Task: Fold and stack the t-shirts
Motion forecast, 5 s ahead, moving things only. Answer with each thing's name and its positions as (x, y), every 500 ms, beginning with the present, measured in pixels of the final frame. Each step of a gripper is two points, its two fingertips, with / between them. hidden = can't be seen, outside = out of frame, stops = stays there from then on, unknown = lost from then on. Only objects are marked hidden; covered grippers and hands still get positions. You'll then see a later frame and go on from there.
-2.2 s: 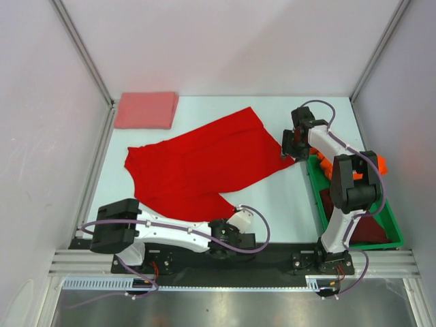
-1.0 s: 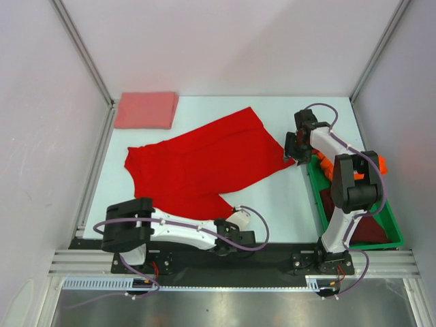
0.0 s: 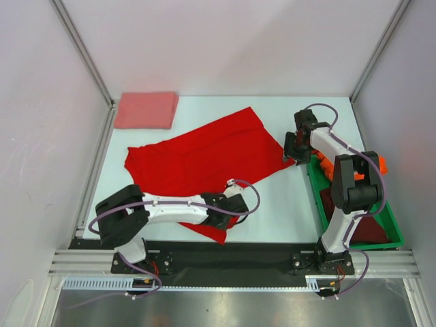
red t-shirt: (202, 167) (202, 167) (202, 167) (202, 167) (202, 167) (202, 167) (202, 166) (203, 164) (203, 162) (202, 159) (199, 157)
robot's left gripper: (218, 221)/(218, 221) (215, 213)/(218, 215) (222, 235)/(227, 238) (222, 238)/(227, 242) (221, 238)/(221, 238) (215, 230)/(215, 230) (211, 225)/(211, 225) (208, 217)/(208, 217) (197, 205)/(197, 205) (173, 165)/(173, 165) (160, 141)/(160, 141)
robot's right gripper: (285, 161)/(296, 164) (284, 162)/(296, 164) (283, 166)/(295, 168) (283, 165)/(294, 167) (288, 163)/(300, 165) (288, 160)/(298, 164) (293, 160)/(295, 161) (295, 163)/(295, 163) (294, 163)/(294, 163) (289, 142)/(289, 142) (278, 134)/(278, 134)

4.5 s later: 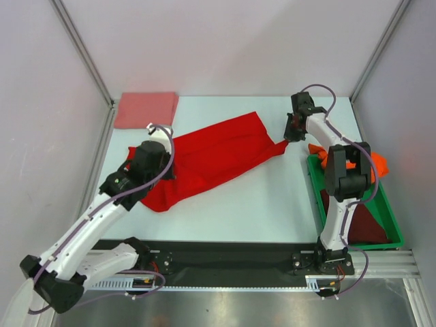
red t-shirt: (202, 159) (199, 157) (198, 155) stops
robot's left gripper: (172, 163)/(172, 163) (159, 141)/(159, 141) (152, 136)/(152, 136) (142, 130)/(142, 130) (149, 132)/(149, 132) (148, 124)/(148, 124) (135, 128)/(151, 125) (140, 185)/(155, 175) (146, 208)/(159, 190) (142, 214)/(151, 195) (144, 208)/(149, 197)
robot's right gripper: (289, 141)/(289, 141) (277, 134)/(277, 134) (272, 132)/(272, 132) (271, 130)/(271, 130) (266, 131)/(266, 131) (266, 130)/(266, 130) (261, 125)/(273, 127) (270, 144)/(287, 149) (265, 145)/(280, 152) (266, 141)/(278, 147) (268, 142)/(276, 147)

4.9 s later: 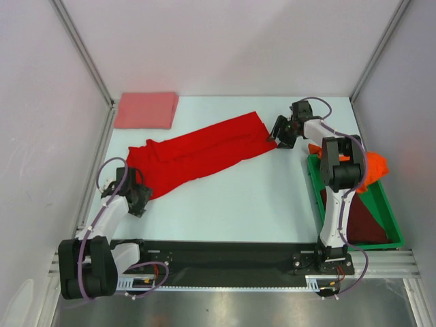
red t-shirt: (195, 155) (196, 156) (199, 159) (204, 164) (208, 169) (211, 170) (216, 170) (237, 175) (231, 177) stops
robot's left gripper: (143, 210)/(149, 196) (144, 202)/(144, 202) (137, 199)/(137, 199) (119, 196)/(128, 181) (141, 183)/(149, 174) (149, 181)/(160, 173) (158, 171)/(168, 168) (200, 151)/(210, 151) (214, 139)/(222, 136) (206, 116)/(215, 112) (217, 123)/(225, 123)
robot's right gripper: (267, 142)/(277, 147) (273, 145)/(273, 145) (286, 170)/(286, 170) (279, 181)/(294, 184) (268, 159)/(282, 161) (250, 160)/(266, 157) (256, 164)/(272, 162) (261, 190)/(278, 189) (233, 212)/(250, 208) (228, 210)/(248, 208) (245, 137)/(263, 140)

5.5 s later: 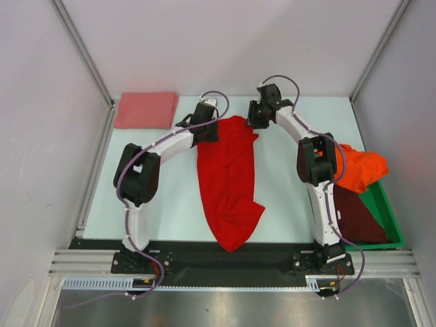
robot's left gripper: (214, 137)/(217, 137) (206, 139)/(209, 138) (218, 132)/(221, 129) (211, 125)/(214, 121) (196, 116)/(204, 111) (195, 153)/(206, 151) (197, 161)/(207, 159) (200, 164)/(210, 162) stops
robot's right gripper: (246, 127)/(252, 128) (242, 124)/(244, 125) (245, 122)/(246, 123) (254, 114)/(257, 116) (254, 111)/(264, 115) (251, 109)/(268, 112) (230, 120)/(241, 121) (226, 131)/(236, 131) (234, 135)/(243, 135) (237, 137)/(244, 136) (235, 133)/(241, 132)

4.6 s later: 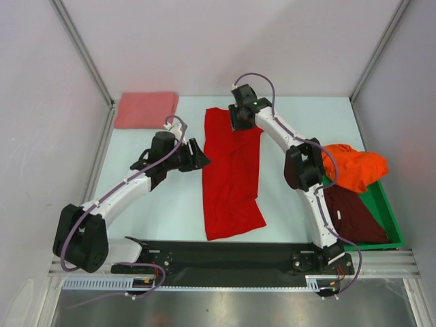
robot's left gripper: (200, 163)/(210, 161) (201, 167)/(211, 165) (201, 167)/(211, 165) (201, 168)/(211, 166) (201, 168)/(211, 166) (215, 163)/(224, 162) (228, 149)/(237, 148) (234, 156)/(244, 156) (233, 152)/(242, 154) stops
robot's right gripper: (234, 131)/(242, 130) (237, 135)/(242, 133) (241, 132)/(241, 132) (249, 136)/(249, 136) (254, 168)/(266, 167) (260, 136)/(271, 139) (253, 124)/(261, 126) (249, 125)/(256, 126) (249, 126)/(252, 126) (248, 124)/(248, 124) (245, 123)/(245, 123)

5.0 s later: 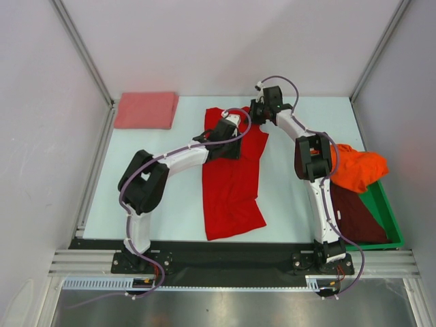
robot's left gripper: (230, 152)/(240, 154) (229, 153)/(239, 155) (228, 149)/(238, 150) (227, 152)/(237, 153) (227, 151)/(237, 153) (226, 152)/(236, 153) (223, 150)/(233, 151) (209, 159)/(221, 159) (199, 212)/(211, 211) (203, 234)/(214, 231) (207, 235)/(216, 232)
robot's right gripper: (244, 123)/(244, 123) (243, 121)/(247, 121) (239, 125)/(243, 125) (238, 123)/(238, 123) (236, 122)/(236, 122) (233, 120)/(233, 120) (234, 120)/(239, 120) (247, 123)/(262, 125) (252, 186)/(271, 185) (262, 223)/(276, 225) (257, 220)/(269, 221)

